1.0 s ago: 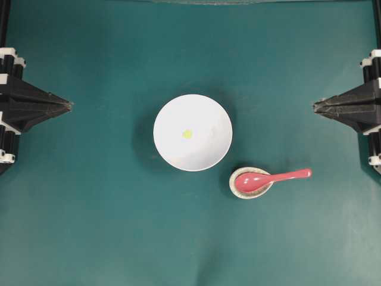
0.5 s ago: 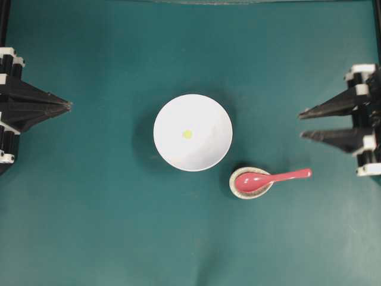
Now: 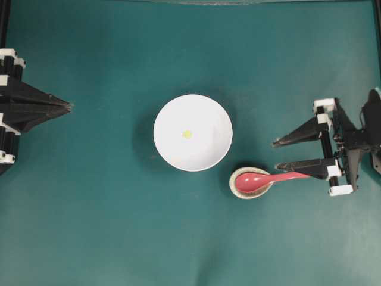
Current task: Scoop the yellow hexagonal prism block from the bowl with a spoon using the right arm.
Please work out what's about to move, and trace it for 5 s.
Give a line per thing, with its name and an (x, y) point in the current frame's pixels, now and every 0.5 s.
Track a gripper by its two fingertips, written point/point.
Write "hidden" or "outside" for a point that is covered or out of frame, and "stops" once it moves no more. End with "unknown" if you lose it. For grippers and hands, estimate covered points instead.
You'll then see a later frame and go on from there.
red spoon: (271, 179) (271, 179) (271, 179) (271, 179) (270, 180) (268, 181) (263, 174) (247, 147) (230, 123) (222, 130) (215, 129)
robot's right gripper: (283, 176)/(277, 138) (286, 188)/(281, 154) (286, 192)/(281, 160) (286, 193)/(281, 161) (285, 188)/(282, 167) (281, 190)/(278, 169) (279, 186)/(276, 165) (259, 158)/(259, 136) (239, 130)/(241, 109) (232, 137)/(234, 117) (222, 136)/(225, 117)

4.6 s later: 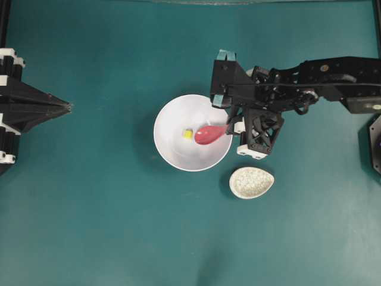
red spoon: (222, 131) (212, 128) (202, 125) (196, 123) (209, 129) (224, 137) (219, 136) (205, 134) (196, 129) (190, 124) (197, 117)
yellow hexagonal block: (188, 134) (189, 137) (191, 140) (194, 140) (194, 140) (194, 140) (191, 139) (178, 133) (169, 127) (164, 124) (174, 117)
robot's right gripper: (231, 138)/(233, 118) (218, 135)/(221, 116) (206, 131)/(210, 112) (204, 130)/(208, 110) (230, 136)/(236, 116) (234, 143)/(240, 124) (228, 142)/(234, 124) (212, 138)/(217, 120) (200, 133)/(206, 115) (196, 129)/(202, 111) (201, 128)/(207, 109)

